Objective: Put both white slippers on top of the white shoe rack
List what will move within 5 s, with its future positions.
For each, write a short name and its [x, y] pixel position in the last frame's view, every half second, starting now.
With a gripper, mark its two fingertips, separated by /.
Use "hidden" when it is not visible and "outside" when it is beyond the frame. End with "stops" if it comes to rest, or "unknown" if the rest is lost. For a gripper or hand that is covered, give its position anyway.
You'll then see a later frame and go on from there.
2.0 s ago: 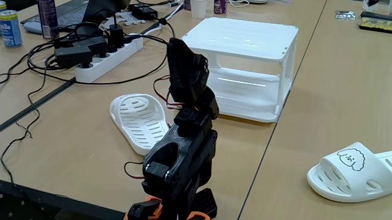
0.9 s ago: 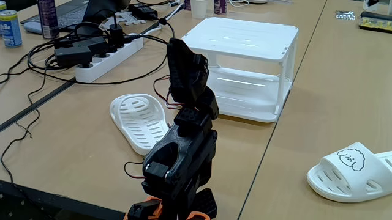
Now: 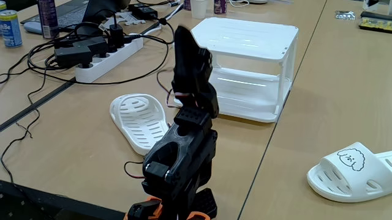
white slipper with dog print: [141, 124] [141, 124] [141, 124] [141, 124] [141, 124] [141, 124] [141, 124] [141, 124] [141, 124] [141, 124] [129, 126]
gripper: [182, 25]/[182, 24] outside outside outside [274, 53]/[274, 54] [282, 79]/[281, 80] [239, 95]/[239, 96] [188, 110]/[188, 111] [181, 125]/[181, 126] [183, 142]/[183, 143] [147, 137]/[148, 138]

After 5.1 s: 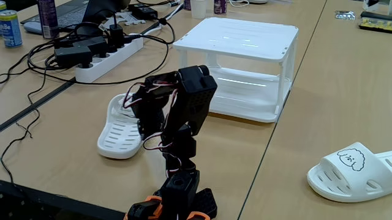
white slipper with dog print: [126, 126] [126, 126] [126, 125] [119, 124] [108, 120] [102, 117] [101, 113] stops
gripper: [142, 136]/[142, 136] [144, 136]/[144, 137] [151, 143]/[151, 144] [133, 148]/[133, 148] [100, 144]/[100, 145] [82, 135]/[82, 135] [65, 111]/[66, 112] [100, 68]/[100, 69] [152, 71]/[151, 72] [150, 100]/[150, 101] [146, 106]/[146, 106]

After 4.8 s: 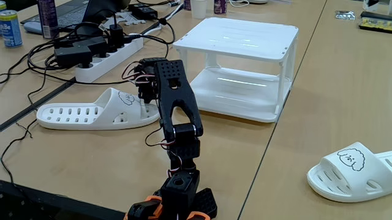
white slipper with dog print: [100, 112] [95, 117] [90, 120] [89, 121] [89, 121] [89, 121] [89, 121] [89, 121] [87, 120] [86, 119] [85, 103]
gripper: [147, 102]/[147, 103] [144, 114]/[144, 114] [139, 134]/[139, 134] [145, 139]/[145, 140] [142, 127]/[142, 127] [123, 118]/[123, 122] [121, 118]/[121, 123] [113, 121]/[115, 130] [108, 119]/[110, 129] [100, 108]/[102, 123] [99, 103]/[99, 105]

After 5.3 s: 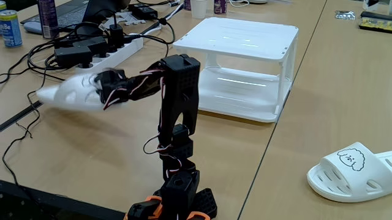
white slipper with dog print: [83, 92] [79, 57] [110, 15] [143, 6] [189, 6] [205, 11] [212, 17] [215, 23] [214, 26] [212, 26] [206, 26]
gripper: [95, 82]/[95, 84] [93, 45]/[93, 46] [127, 3]/[127, 4] outside outside outside [220, 8]/[220, 10] [220, 8]/[219, 14] [216, 21]/[214, 27] [207, 20]/[205, 27] [188, 20]/[187, 26]

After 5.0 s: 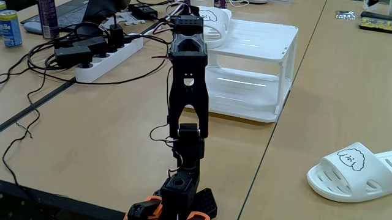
gripper: [188, 20]/[187, 26] [186, 20]/[185, 26] [197, 20]/[195, 26] [205, 22]/[203, 29] [290, 23]/[287, 30] [334, 128]/[328, 134] [332, 146]/[322, 155] [342, 153]/[330, 165] [352, 155]/[340, 167] [361, 158]/[350, 170] [360, 153]/[349, 165]

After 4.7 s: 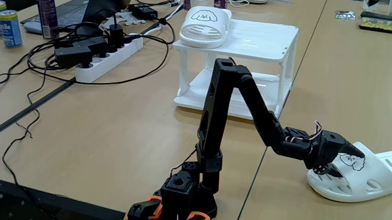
white slipper with dog print: [360, 174] [358, 173] [363, 170] [365, 152] [366, 110] [355, 60] [316, 22] [279, 11] [260, 13] [256, 20] [256, 26]
gripper: [364, 158]/[353, 170] [356, 149]/[346, 161] [359, 152]/[349, 164] [359, 146]/[358, 147] [358, 89]/[357, 90] [354, 42]/[354, 43] [305, 10]/[305, 11] outside outside [255, 7]/[254, 9] [255, 17]/[255, 19]

